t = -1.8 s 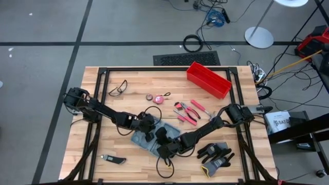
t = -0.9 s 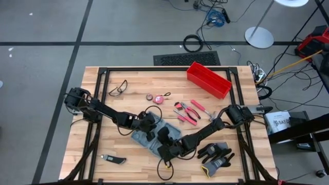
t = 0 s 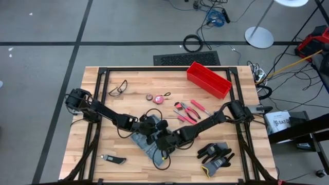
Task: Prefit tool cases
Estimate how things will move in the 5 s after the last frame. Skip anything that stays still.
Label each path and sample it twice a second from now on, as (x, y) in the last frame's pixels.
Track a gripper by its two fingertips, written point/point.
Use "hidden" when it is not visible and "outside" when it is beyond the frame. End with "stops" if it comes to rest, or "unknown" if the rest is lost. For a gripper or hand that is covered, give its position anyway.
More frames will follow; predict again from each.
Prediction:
robot's left gripper: (156, 130)/(156, 130) (159, 125)/(159, 125) (151, 125)/(151, 125) (153, 127)/(153, 127) (153, 127)/(153, 127) (147, 135)/(148, 135) (142, 132)/(142, 132) (144, 132)/(144, 132) (146, 131)/(146, 131) stops
robot's right gripper: (158, 138)/(157, 137) (161, 142)/(160, 139) (162, 135)/(161, 132) (163, 136)/(162, 133) (160, 138)/(159, 136) (160, 136)/(159, 133) (158, 132)/(157, 130) (150, 143)/(149, 140) (149, 148)/(148, 143) (148, 147)/(147, 141) (149, 143)/(147, 137)

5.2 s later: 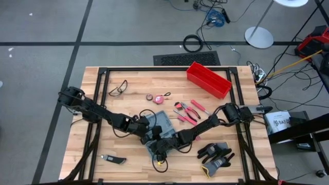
grey-blue plastic tool case: (160, 136) (162, 138) (162, 139) (161, 138) (161, 138) (162, 140) (165, 147) (166, 149) (164, 146) (161, 140) (159, 131)
robot's left gripper: (148, 133)/(148, 133) (150, 134)/(150, 134) (149, 136)/(149, 136) (151, 133)/(151, 133) (151, 122)/(151, 122) (151, 130)/(151, 130) (153, 133)/(153, 133) (153, 132)/(153, 132) (151, 138)/(151, 138) (149, 133)/(149, 133) (151, 120)/(151, 120)
robot's right gripper: (149, 144)/(148, 138) (152, 140)/(151, 135) (159, 124)/(159, 120) (166, 118)/(167, 115) (171, 140)/(170, 136) (167, 130)/(167, 126) (178, 149)/(178, 145) (186, 152)/(186, 148) (183, 139)/(182, 136) (175, 124)/(174, 121) (173, 116)/(172, 113)

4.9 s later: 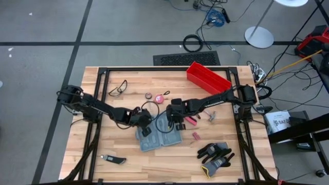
pink-handled screwdriver: (186, 118) (186, 119) (186, 119) (186, 119) (186, 119) (186, 119) (186, 119) (187, 121) (190, 125) (184, 120) (176, 120)
robot's left gripper: (150, 122)/(150, 122) (153, 112)/(153, 113) (150, 98)/(150, 98) (148, 96)/(148, 96) (150, 98)/(150, 98) (148, 99)/(148, 99) (147, 96)/(147, 96) (146, 94)/(146, 95) (146, 95)/(146, 95) stops
robot's right gripper: (173, 118)/(172, 115) (172, 115)/(172, 112) (179, 107)/(179, 104) (188, 107)/(189, 103) (184, 116)/(185, 112) (186, 120)/(187, 116) (186, 118)/(187, 114) (188, 122)/(190, 119) (188, 129)/(189, 127) (185, 123)/(187, 121) (181, 123)/(183, 122)

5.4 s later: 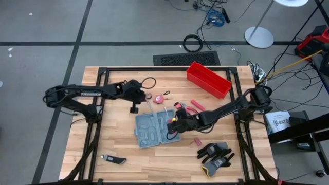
pink-handled screwdriver: (170, 120) (168, 123) (167, 126) (172, 126) (178, 124) (177, 125) (175, 123) (175, 123) (173, 123) (169, 122) (166, 121)
robot's right gripper: (169, 125)/(170, 124) (162, 129)/(164, 129) (166, 130)/(168, 129) (170, 131)/(172, 130) (178, 128)/(180, 128) (176, 128)/(178, 127) (175, 127)/(177, 126) (173, 128)/(176, 127) (185, 124)/(187, 123) (185, 125)/(187, 124) (163, 125)/(165, 124)

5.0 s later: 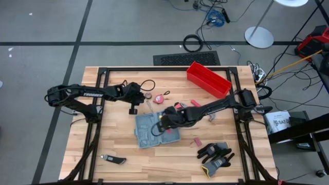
pink-handled screwdriver: (166, 121) (168, 124) (170, 126) (181, 126) (188, 126) stops
robot's right gripper: (163, 125)/(165, 124) (161, 130)/(163, 130) (164, 132)/(166, 131) (175, 128)/(177, 128) (189, 130)/(192, 130) (187, 128)/(191, 126) (195, 117)/(198, 116) (196, 108)/(200, 106) (191, 109)/(194, 107) (187, 116)/(191, 113) (189, 118)/(192, 116)

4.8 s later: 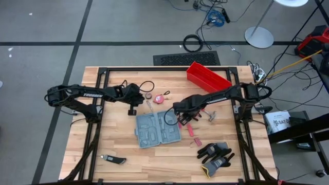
grey-blue plastic tool case: (158, 128) (158, 128) (158, 128) (158, 128) (158, 128) (160, 133) (162, 135) stops
pink and black pliers: (191, 111) (190, 112) (188, 110) (182, 113) (169, 118) (160, 125) (156, 132) (155, 137) (154, 141) stops
robot's left gripper: (142, 103)/(142, 103) (143, 103)/(142, 103) (142, 103)/(142, 103) (140, 107)/(140, 107) (141, 112)/(141, 112) (142, 121)/(142, 121) stops
robot's right gripper: (188, 117)/(192, 114) (189, 117)/(190, 117) (185, 113)/(187, 113) (181, 119)/(182, 119) (165, 125)/(166, 125) (156, 134)/(157, 134) (152, 142)/(154, 141) (153, 145)/(154, 145) (154, 146)/(155, 146) stops

